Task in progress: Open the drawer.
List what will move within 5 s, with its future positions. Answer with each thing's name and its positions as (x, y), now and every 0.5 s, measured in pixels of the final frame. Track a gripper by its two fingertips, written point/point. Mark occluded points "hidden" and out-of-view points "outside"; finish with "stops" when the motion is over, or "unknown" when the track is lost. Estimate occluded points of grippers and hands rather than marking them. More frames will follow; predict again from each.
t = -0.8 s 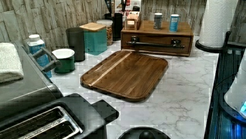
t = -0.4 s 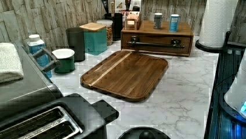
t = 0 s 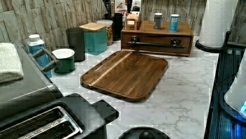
black robot gripper: (110, 16)/(129, 13) (124, 24)/(137, 20) (138, 33)/(145, 27) (148, 36)/(151, 30) (146, 34)/(149, 28) (144, 33)/(147, 27) (146, 40)/(148, 34) (149, 48)/(151, 41) (151, 56)/(153, 48) (151, 55)/(153, 47) (146, 56)/(149, 49)

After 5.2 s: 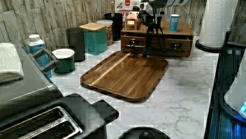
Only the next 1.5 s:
wooden drawer with black handle: (156, 44) (156, 48) (155, 51) (155, 52)
black robot gripper: (144, 58)/(147, 50) (145, 64)/(148, 56) (140, 70)/(144, 61) (139, 72)/(142, 62)

